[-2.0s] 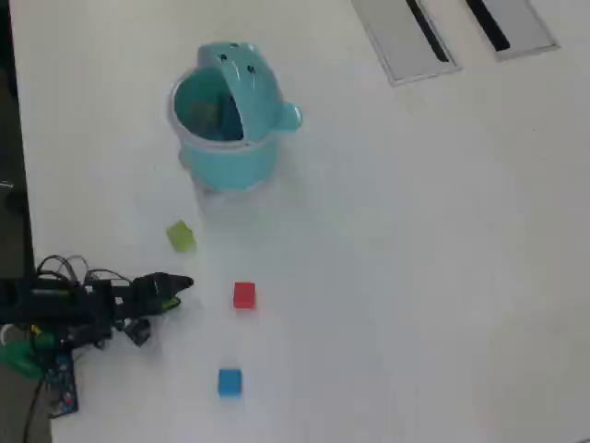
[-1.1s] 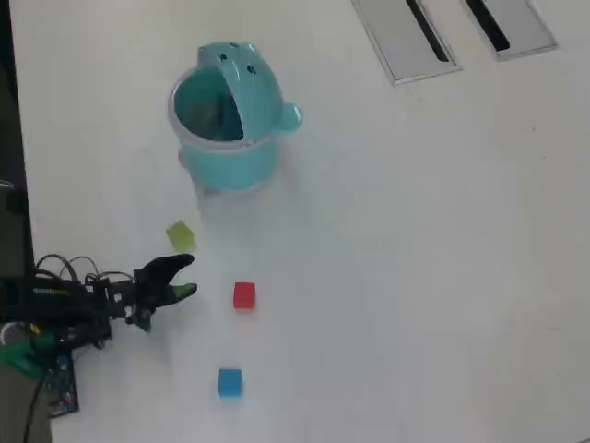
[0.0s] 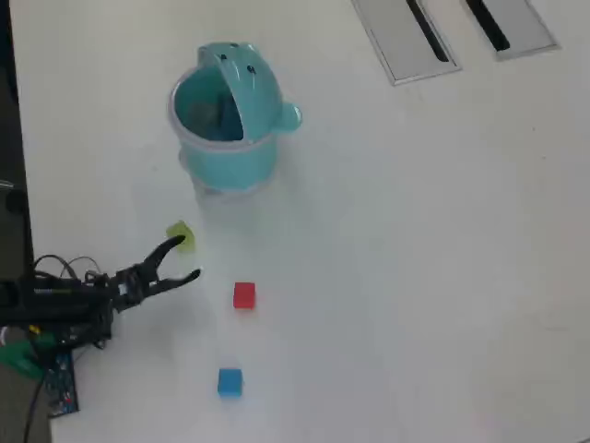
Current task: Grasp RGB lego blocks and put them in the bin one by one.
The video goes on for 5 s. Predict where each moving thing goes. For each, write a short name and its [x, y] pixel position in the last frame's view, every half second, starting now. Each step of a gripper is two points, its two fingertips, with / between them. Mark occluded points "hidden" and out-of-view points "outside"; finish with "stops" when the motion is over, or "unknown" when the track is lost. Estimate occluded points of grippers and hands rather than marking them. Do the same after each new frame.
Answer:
red block: [244, 295] [244, 295] [244, 295] [244, 295] [245, 299] [245, 304] [244, 306] [243, 307] [243, 307] [243, 303] [237, 272]
gripper: [190, 236]/[198, 260] [195, 237]/[203, 259] [214, 249]/[221, 270] [230, 269]/[235, 289] [247, 273]/[250, 294] [251, 273]/[255, 294] [248, 270]/[252, 291] [240, 289]/[243, 309] [239, 295]/[243, 315] [251, 296]/[253, 310] [247, 259]/[249, 273]

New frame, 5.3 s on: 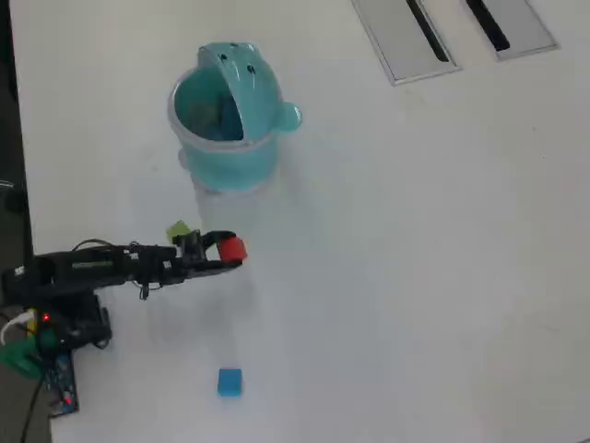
red block: [231, 250] [206, 214] [184, 179] [169, 146] [175, 115] [188, 105] hidden [234, 141] stops
gripper: [238, 235]/[242, 249] [211, 199]/[219, 213] [185, 162]/[196, 174] [166, 134]/[179, 143] [171, 100]/[185, 107] [185, 90]/[199, 96] [188, 93]/[203, 97] [175, 92]/[191, 97] [165, 140]/[184, 149] [167, 197]/[183, 209] [158, 211]/[174, 223]

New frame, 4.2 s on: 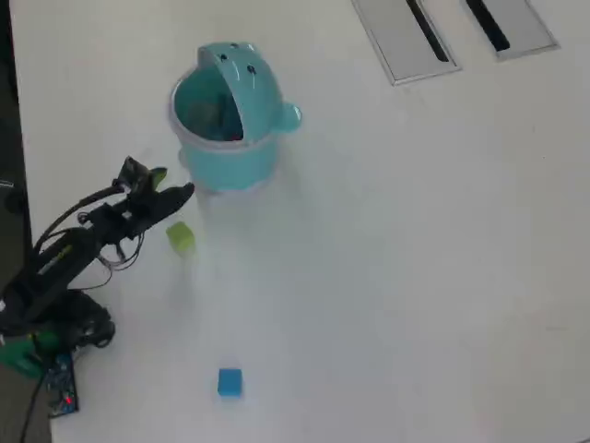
green block: [181, 236] [181, 236] [181, 236] [181, 236] [181, 236] [181, 236] [181, 236] [179, 227] [175, 212] [165, 154] [157, 97]
gripper: [172, 168]/[189, 179] [163, 207]/[180, 218] [158, 213]/[173, 226] [161, 215]/[176, 228] [167, 222]/[181, 236] [168, 225]/[181, 239] [172, 227]/[185, 240] [177, 222]/[187, 230] [172, 206]/[183, 213] [163, 144]/[176, 154] [154, 80]/[169, 88]

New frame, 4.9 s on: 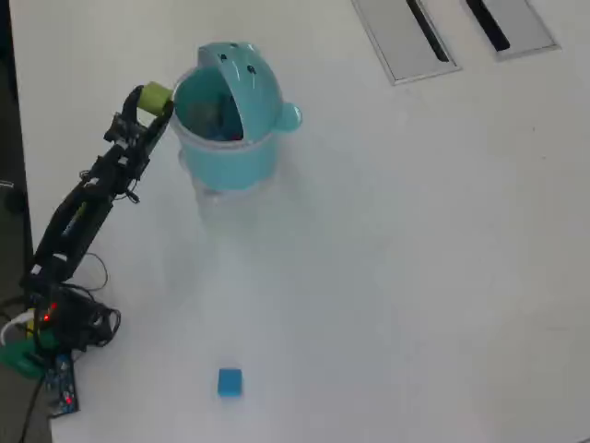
green block: [155, 98] [167, 92] [179, 86] hidden hidden hidden hidden hidden hidden hidden hidden
gripper: [150, 84]/[166, 92] [170, 72]/[184, 80] [178, 68]/[193, 76] [178, 70]/[195, 77] [185, 106]/[202, 115] [200, 155]/[215, 171] [219, 207]/[227, 230] [225, 246]/[225, 276] [224, 296]/[215, 326] [216, 314]/[204, 343] [215, 321]/[202, 348]

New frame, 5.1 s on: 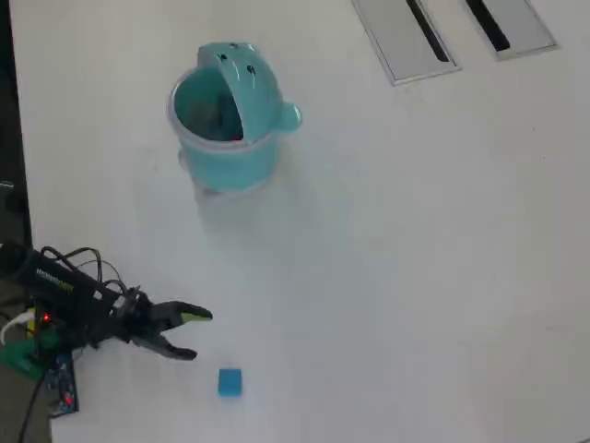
blue block: [230, 382] [230, 382] [230, 382] [230, 382] [230, 382] [230, 383] [230, 384] [228, 382] [239, 345] [224, 286] [208, 236]
gripper: [216, 320]/[203, 345] [217, 330]/[207, 352] [221, 345]/[213, 367] [220, 353]/[213, 376] [240, 362]/[235, 386] [242, 373]/[236, 397] [239, 371]/[234, 395] [234, 373]/[230, 389] [247, 335]/[243, 351] [230, 271]/[229, 288] [211, 227]/[215, 242]

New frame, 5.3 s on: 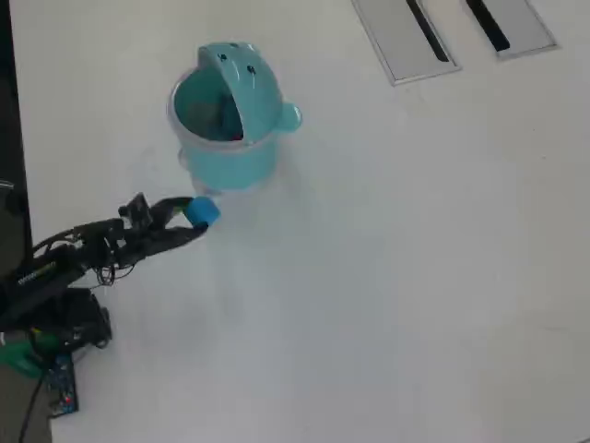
blue block: [202, 212] [195, 166] [191, 125] [199, 107] hidden hidden hidden hidden hidden hidden hidden
gripper: [198, 196]/[206, 210] [197, 155]/[207, 163] [188, 117]/[200, 122] [195, 91]/[208, 95] [193, 86]/[209, 91] [193, 91]/[209, 96] [200, 126]/[213, 135] [196, 180]/[206, 192] [195, 215]/[203, 228] [192, 242]/[198, 256] [187, 246]/[194, 259]

